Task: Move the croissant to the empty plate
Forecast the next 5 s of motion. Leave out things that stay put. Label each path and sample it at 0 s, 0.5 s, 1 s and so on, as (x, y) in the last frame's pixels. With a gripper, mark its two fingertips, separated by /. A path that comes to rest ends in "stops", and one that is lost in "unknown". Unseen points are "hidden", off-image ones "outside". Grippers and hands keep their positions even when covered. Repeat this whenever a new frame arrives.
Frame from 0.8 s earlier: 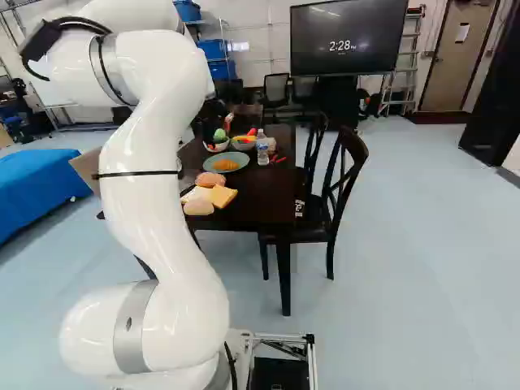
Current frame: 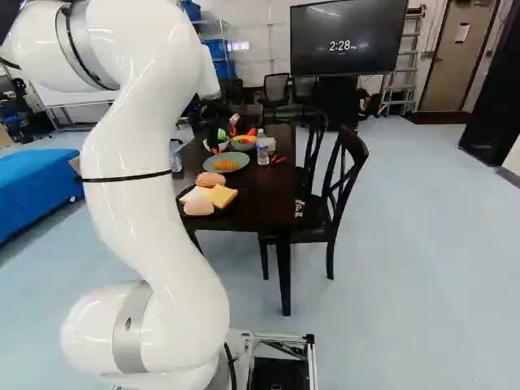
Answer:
black gripper with orange fingertips: (219, 155)/(235, 136) (221, 159)/(239, 139) (223, 162)/(241, 141) (225, 166)/(245, 144) (229, 172)/(249, 149) (234, 177)/(254, 153) stops

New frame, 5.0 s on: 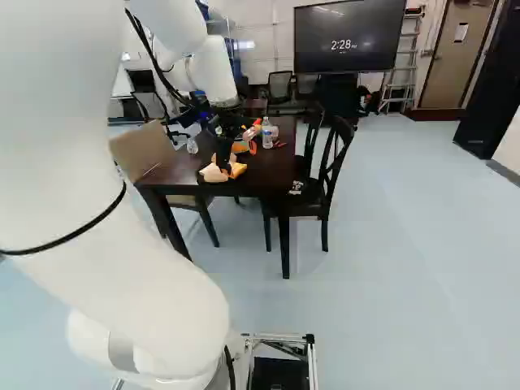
black gripper with orange fingertips: (235, 178)/(255, 154) (235, 178)/(255, 154) (235, 178)/(255, 154) (234, 180)/(256, 154) (233, 182)/(257, 157) (232, 185)/(258, 160) (230, 189)/(258, 164) (227, 192)/(258, 170) (222, 195)/(253, 176) (217, 198)/(249, 183) (214, 201)/(246, 189)

